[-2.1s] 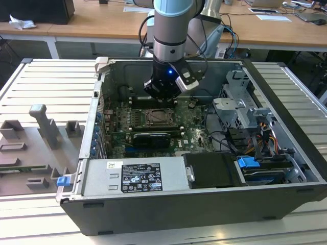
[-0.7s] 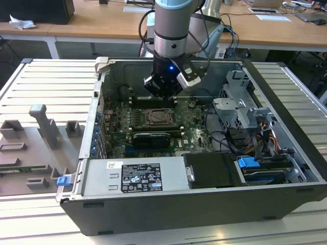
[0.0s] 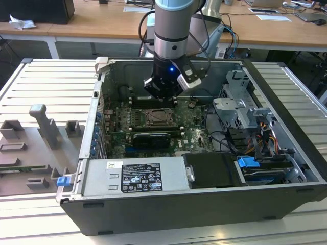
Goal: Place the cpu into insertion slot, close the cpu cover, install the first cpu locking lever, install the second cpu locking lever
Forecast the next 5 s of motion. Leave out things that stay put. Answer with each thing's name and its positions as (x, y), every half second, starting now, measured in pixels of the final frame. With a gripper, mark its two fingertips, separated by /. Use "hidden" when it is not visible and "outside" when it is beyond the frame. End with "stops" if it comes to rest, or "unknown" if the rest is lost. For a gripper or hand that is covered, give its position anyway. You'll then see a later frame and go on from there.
gripper: (165, 107)/(165, 107) (165, 107)/(165, 107) (165, 105)/(165, 105) (165, 105)/(165, 105) (166, 107)/(165, 107) (166, 108)/(165, 108) (166, 110)/(166, 110) (166, 111)/(166, 111) (166, 112)/(166, 112) (167, 115)/(166, 115) (167, 117)/(167, 117)

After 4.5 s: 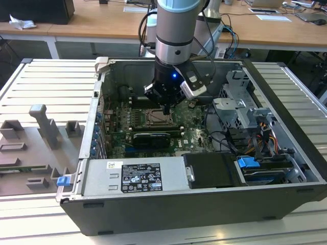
gripper: (167, 115)/(166, 115) (167, 117)/(167, 117) (164, 118)/(164, 118) (162, 118)/(162, 118) (158, 119)/(157, 119) (156, 122)/(156, 122) (155, 123)/(155, 123) (152, 124)/(152, 124) (152, 124)/(152, 124) (150, 124)/(149, 124) (148, 126)/(148, 126)

